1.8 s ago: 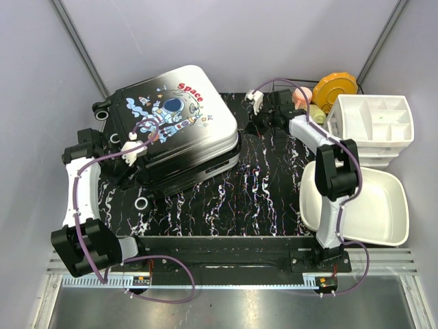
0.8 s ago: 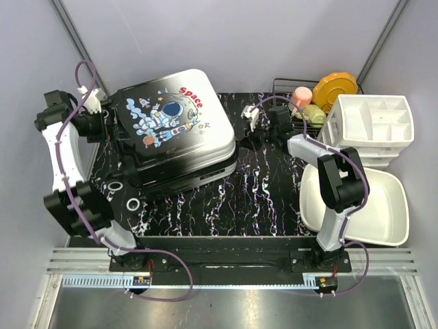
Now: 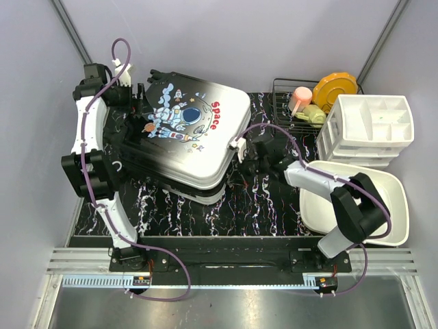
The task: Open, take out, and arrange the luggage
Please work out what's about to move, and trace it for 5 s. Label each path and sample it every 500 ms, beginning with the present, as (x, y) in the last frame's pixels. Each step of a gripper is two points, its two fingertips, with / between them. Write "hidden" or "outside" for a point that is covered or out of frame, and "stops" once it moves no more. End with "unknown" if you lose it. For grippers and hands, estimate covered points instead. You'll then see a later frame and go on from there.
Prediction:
space-print suitcase: (181, 136) (181, 136) (179, 136) (161, 138) (157, 138) (156, 138) (156, 138) (157, 142) (157, 145) stops
robot's left gripper: (138, 109)/(154, 112) (137, 109)/(151, 112) (125, 116)/(141, 117) (157, 151)/(169, 164) (196, 182)/(201, 205) (209, 177)/(221, 193) (208, 175)/(215, 183) (205, 185)/(205, 186) (192, 201)/(193, 203) (192, 192)/(195, 210) (153, 124)/(171, 143)
robot's right gripper: (229, 180)/(229, 180) (245, 146)/(245, 146) (240, 145)/(240, 145) (216, 160)/(216, 160) (225, 150)/(225, 150) (225, 150)/(225, 150) (225, 150)/(225, 150) (238, 144)/(238, 144) (230, 143)/(230, 143) (227, 138)/(229, 135) (240, 119)/(253, 107)

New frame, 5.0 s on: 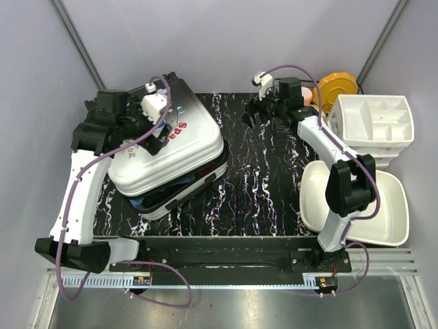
space-print suitcase: (159, 145) (159, 145) (159, 145) (159, 145) (159, 145) (159, 145) (159, 145) (159, 145) (167, 146) (174, 144) (175, 144)
robot's left gripper: (149, 124)/(168, 142) (107, 145)/(128, 147) (114, 152)/(134, 152) (116, 154)/(136, 155) (117, 154)/(136, 155) (117, 154)/(136, 153) (117, 153)/(136, 153) (117, 153)/(136, 153) (117, 152)/(136, 153) (108, 132)/(128, 134) (112, 96)/(129, 92)
robot's right gripper: (240, 120)/(253, 107) (215, 182)/(218, 168) (192, 209)/(190, 197) (207, 211)/(205, 200) (188, 200)/(185, 187) (200, 195)/(200, 195) (213, 194)/(210, 182) (193, 203)/(188, 191) (197, 196)/(197, 196) (247, 179)/(239, 160) (240, 178)/(248, 158)

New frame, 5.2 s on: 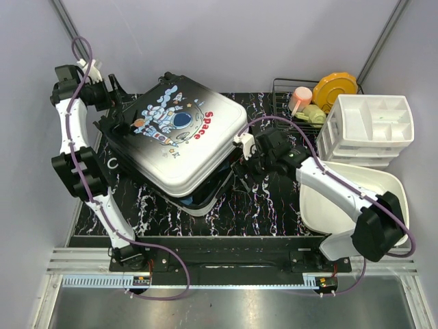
space-print suitcase: (175, 144) (174, 142) (168, 137) (168, 136) (168, 136) (168, 136) (168, 136) (169, 134) (170, 132) (166, 116) (164, 101)
robot's left gripper: (118, 104)/(132, 100) (121, 128)/(133, 126) (116, 135)/(128, 132) (116, 118)/(132, 113) (114, 155)/(131, 144) (100, 159)/(111, 141) (107, 155)/(109, 139) (101, 127)/(99, 113) (99, 110)/(96, 95) (94, 106)/(99, 92) (100, 135)/(117, 126)
robot's right gripper: (235, 188)/(247, 175) (233, 166)/(235, 166) (230, 137)/(230, 137) (232, 114)/(244, 111) (236, 119)/(251, 106) (226, 165)/(232, 144) (222, 183)/(224, 158) (207, 204)/(203, 178) (177, 178)/(177, 154) (181, 101)/(191, 78) (194, 63)/(209, 42)

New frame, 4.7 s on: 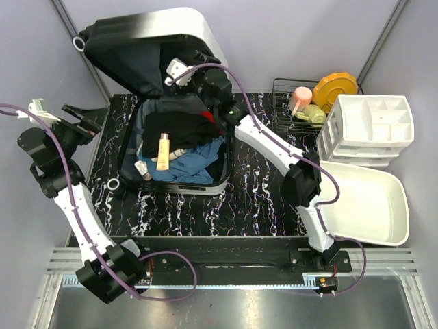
peach cosmetic tube: (163, 152) (163, 152) (163, 152) (163, 152) (163, 152) (159, 150) (143, 130) (139, 130) (140, 133) (140, 133) hidden
white plastic basin: (355, 204) (355, 204) (355, 204) (355, 204) (355, 204) (355, 204) (355, 204) (355, 204) (355, 204) (335, 200) (312, 199)
robot's left gripper: (95, 119)/(107, 108) (106, 147)/(124, 141) (119, 158)/(139, 158) (125, 161)/(147, 167) (142, 158)/(158, 161) (160, 140)/(168, 140) (137, 107)/(145, 109) (140, 113)/(159, 118) (144, 118)/(161, 127) (153, 126)/(166, 138) (183, 127)/(190, 146)
robot's right gripper: (187, 74)/(200, 52) (197, 65)/(212, 45) (216, 89)/(234, 67) (257, 154)/(276, 135) (275, 176)/(294, 159) (277, 172)/(297, 157) (276, 166)/(295, 150) (281, 174)/(298, 157) (312, 204)/(320, 192) (281, 208)/(283, 197) (247, 192)/(251, 176)

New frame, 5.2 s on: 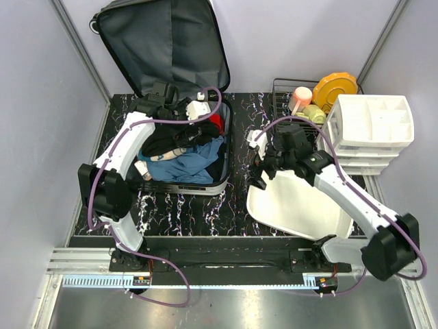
robot's left gripper: (187, 124)/(193, 143) (172, 123)/(182, 141) (134, 133)/(148, 144) (138, 146)/(151, 156) (136, 147)/(150, 157) (135, 147)/(149, 157) (134, 147)/(148, 156) (132, 143)/(146, 152) (130, 138)/(143, 151) (141, 126)/(154, 141) (149, 127)/(161, 141)
robot's right gripper: (245, 182)/(253, 161) (227, 150)/(235, 128) (197, 145)/(198, 122) (191, 146)/(192, 124) (189, 140)/(190, 117) (189, 145)/(189, 122) (188, 140)/(189, 116) (190, 142)/(190, 120) (188, 126)/(188, 126) (189, 119)/(189, 119) (190, 115)/(190, 115)

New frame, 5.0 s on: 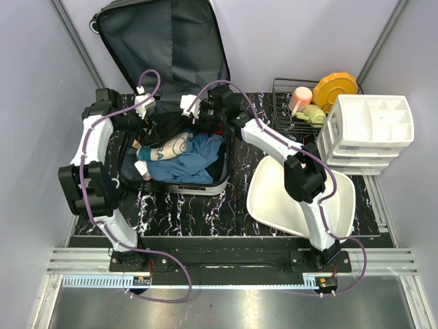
black garment: (178, 127) (181, 123) (189, 113) (247, 132) (281, 161) (292, 168) (295, 174) (291, 189) (294, 195) stops
robot's left gripper: (149, 127)/(160, 141) (156, 131)/(160, 134) (169, 106)/(169, 106) (222, 113)/(222, 113) (264, 135)/(264, 135) (271, 161)/(271, 161) (278, 155)/(278, 155) (260, 195)/(259, 200) (247, 160)/(248, 178) (163, 131)/(174, 143) (167, 138)/(174, 153)
robot's right gripper: (190, 115)/(190, 115) (191, 112)/(191, 112) (211, 99)/(211, 99) (271, 116)/(271, 116) (314, 139)/(314, 139) (317, 160)/(317, 160) (325, 158)/(325, 158) (305, 216)/(309, 202) (307, 198)/(314, 176) (292, 207)/(299, 193) (290, 182)/(301, 167)

